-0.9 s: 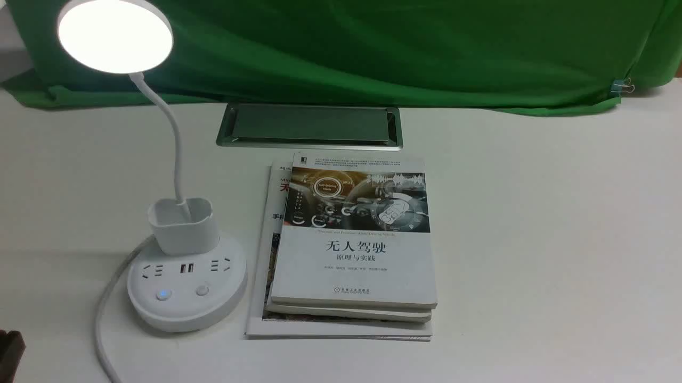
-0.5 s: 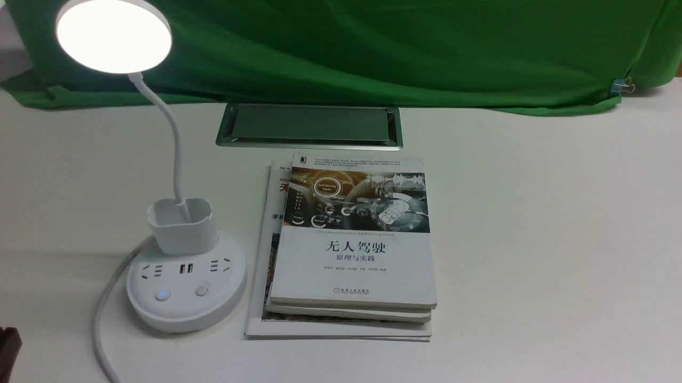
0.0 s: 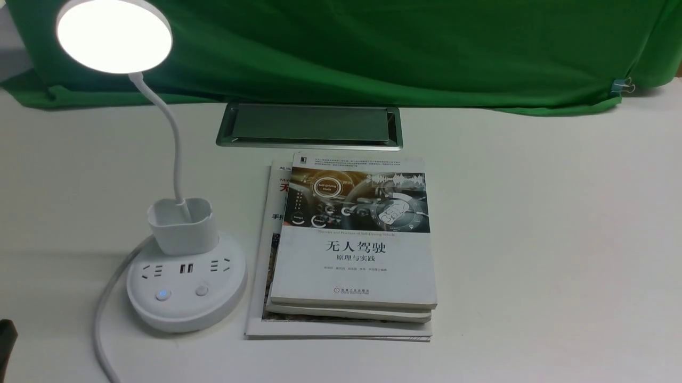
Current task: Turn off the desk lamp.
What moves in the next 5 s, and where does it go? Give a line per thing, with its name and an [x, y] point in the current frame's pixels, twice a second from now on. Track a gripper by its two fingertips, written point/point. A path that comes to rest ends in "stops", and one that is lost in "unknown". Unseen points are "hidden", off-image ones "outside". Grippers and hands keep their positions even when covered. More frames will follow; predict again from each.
robot's left gripper: outside outside outside outside [52, 307]/[54, 307] [150, 279]/[151, 279] [202, 266]/[204, 266] [208, 285]/[209, 286] [200, 277]/[202, 277] [198, 279]/[199, 279] [194, 256]/[196, 256]

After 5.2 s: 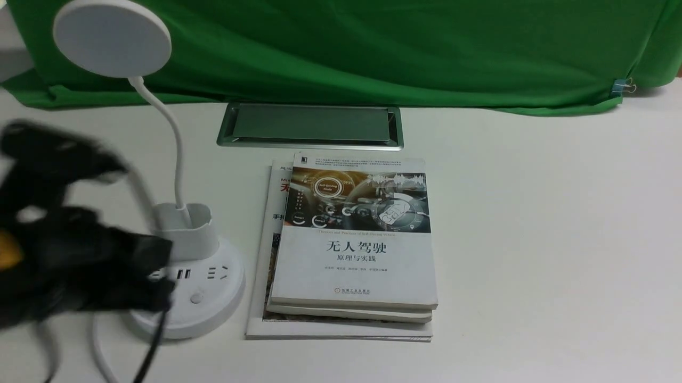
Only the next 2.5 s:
robot's left gripper: [165, 249]/[167, 249] [42, 291]/[44, 292] [27, 278]/[29, 279] [16, 293]/[19, 294] [4, 339]/[7, 340] [5, 340]/[8, 340]

